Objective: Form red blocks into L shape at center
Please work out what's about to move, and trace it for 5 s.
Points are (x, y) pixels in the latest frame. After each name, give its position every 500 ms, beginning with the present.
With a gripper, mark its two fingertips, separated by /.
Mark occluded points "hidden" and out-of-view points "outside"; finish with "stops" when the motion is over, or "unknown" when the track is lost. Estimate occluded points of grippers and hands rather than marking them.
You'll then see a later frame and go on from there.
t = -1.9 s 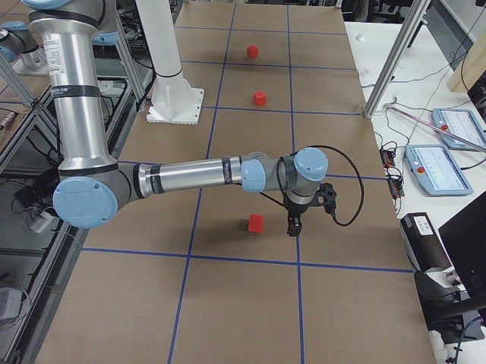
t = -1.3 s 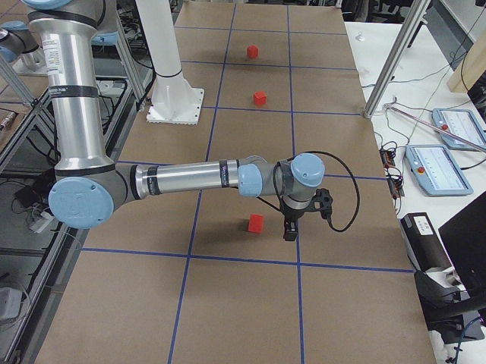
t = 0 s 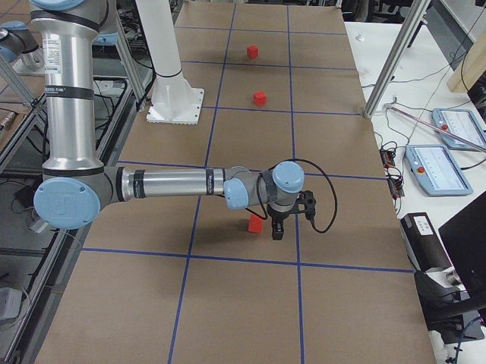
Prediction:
red block: (256, 224) (256, 224) (256, 224) (256, 224) (258, 211) (261, 196) (263, 180) (261, 147) (258, 110) (252, 107) (246, 104)
robot's right gripper: (274, 211)/(275, 235) (271, 208)/(271, 231) (266, 208)/(265, 229) (260, 207)/(259, 228) (257, 212)/(257, 232) (256, 218)/(256, 230) (263, 181)/(263, 192) (262, 133)/(261, 142) (259, 106)/(258, 114) (252, 98)/(251, 105) (247, 100)/(245, 106)

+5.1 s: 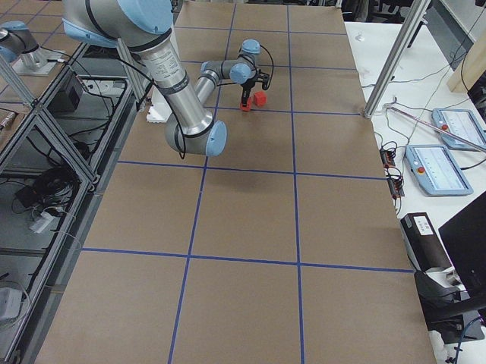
robot's left gripper: outside/(265, 1) outside/(265, 1) outside/(264, 2) outside/(264, 2) (268, 6)/(270, 11) (265, 33)/(271, 37) (254, 69)/(262, 76) (251, 83)/(258, 92) (254, 92)/(261, 101) (254, 94)/(261, 103) (259, 95)/(263, 101)
robot's right gripper: (246, 100)/(244, 107) (245, 102)/(243, 108) (246, 100)/(243, 109) (249, 92)/(248, 104) (261, 94)/(259, 107) (274, 118)/(272, 133) (278, 150)/(278, 167) (277, 161)/(277, 178) stops

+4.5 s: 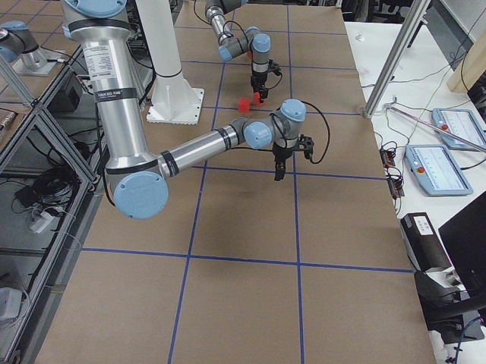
robot's left gripper: (254, 95)/(261, 103) (260, 95)/(263, 100) (261, 97)/(261, 103) (262, 102)/(260, 108) (258, 102)/(257, 108) (257, 103)/(255, 109) stops

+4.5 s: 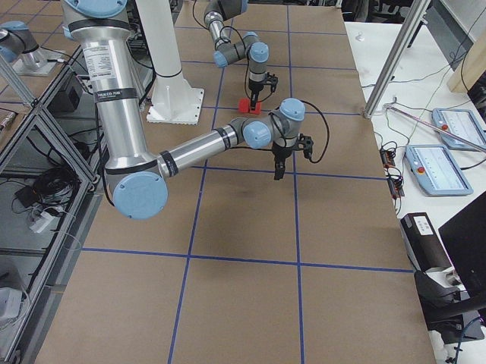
robot's left gripper: (254, 103)/(252, 110) (253, 103)/(252, 110) (253, 103)/(252, 110) (253, 103)/(252, 110) (253, 102)/(251, 109) (252, 102)/(251, 109) (252, 103)/(251, 109) (252, 103)/(250, 109) (251, 102)/(250, 110) (252, 98)/(250, 109) (250, 75)/(248, 86)

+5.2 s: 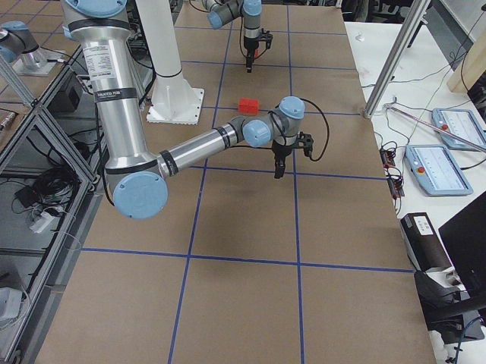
red block: (252, 52) (252, 52) (252, 52) (252, 52) (252, 52) (252, 52) (252, 52) (252, 52) (253, 53) (256, 66) (261, 84)
robot's left gripper: (252, 59)/(249, 69) (258, 32)/(259, 41) (260, 35)/(268, 42) (257, 42)/(266, 48) (254, 44)/(262, 50) (249, 44)/(257, 51) (248, 46)/(256, 53) (249, 49)/(254, 54) (251, 54)/(257, 58) (259, 72)/(268, 75) (257, 86)/(266, 88)

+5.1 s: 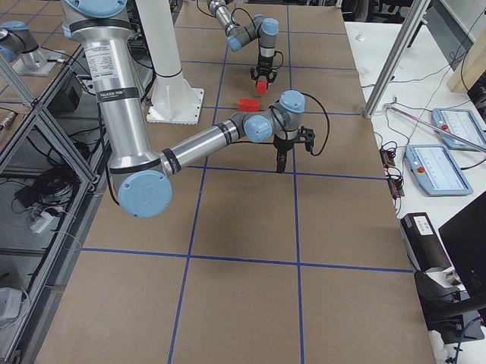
red block: (261, 87) (257, 92) (255, 96) (255, 97) stops
robot's left gripper: (256, 87)/(265, 89) (250, 92)/(260, 93) (250, 96)/(260, 97) (251, 97)/(260, 98) (250, 98)/(259, 99) (249, 98)/(258, 99) (249, 98)/(258, 100) (248, 99)/(258, 100) (248, 99)/(257, 100) (248, 99)/(257, 100) (244, 97)/(260, 99)

